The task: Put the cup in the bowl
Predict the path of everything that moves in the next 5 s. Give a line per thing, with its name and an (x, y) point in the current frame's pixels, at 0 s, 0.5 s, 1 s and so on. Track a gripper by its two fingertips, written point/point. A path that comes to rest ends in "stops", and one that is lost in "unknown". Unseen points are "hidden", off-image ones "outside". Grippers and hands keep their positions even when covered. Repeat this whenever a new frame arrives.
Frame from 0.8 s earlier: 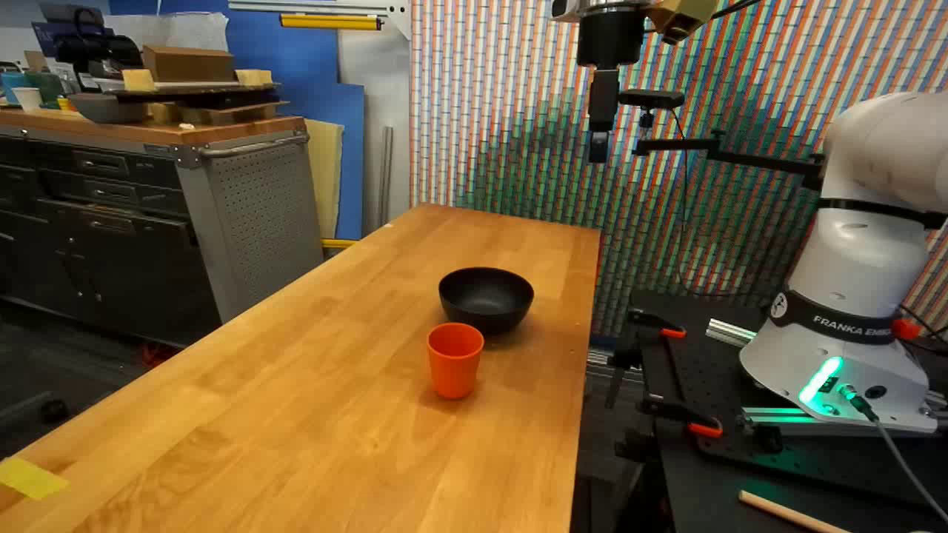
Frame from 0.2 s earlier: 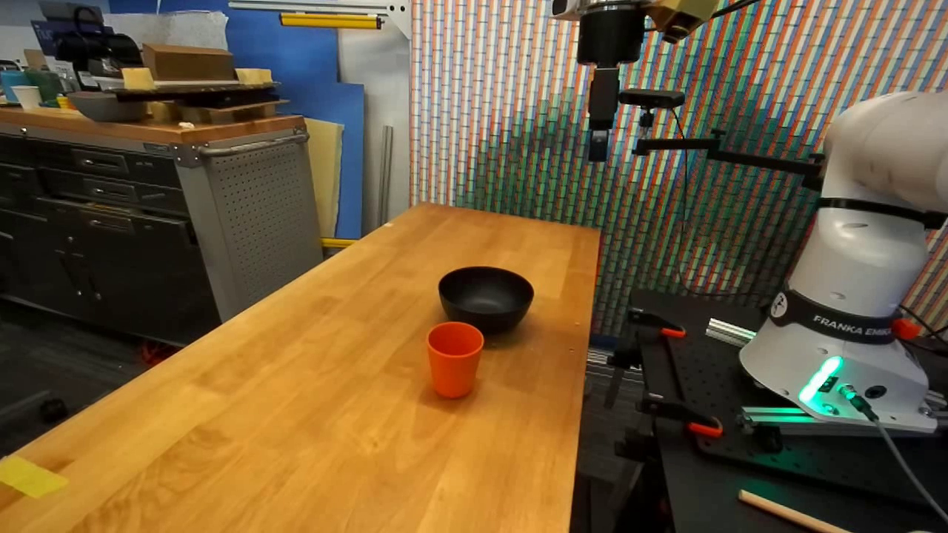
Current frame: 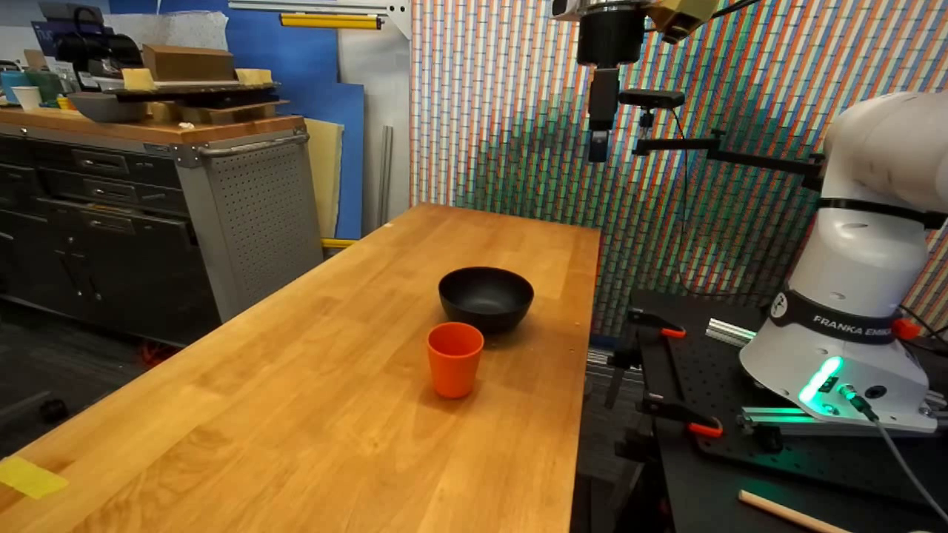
orange plastic cup: (455, 360) (455, 360) (455, 360) (455, 360) (455, 360) (451, 359) (441, 342) (428, 264) (458, 208) (491, 236) (490, 268)
gripper: (596, 153)/(596, 162) (575, 210)/(574, 229) (561, 296)/(561, 330) (511, 328)/(515, 376) (454, 333)/(457, 386) (447, 373)/(449, 397) (438, 386)/(439, 389) (409, 287)/(409, 290) (446, 220)/(445, 222) (496, 267)/(495, 269) (492, 309)/(491, 311)

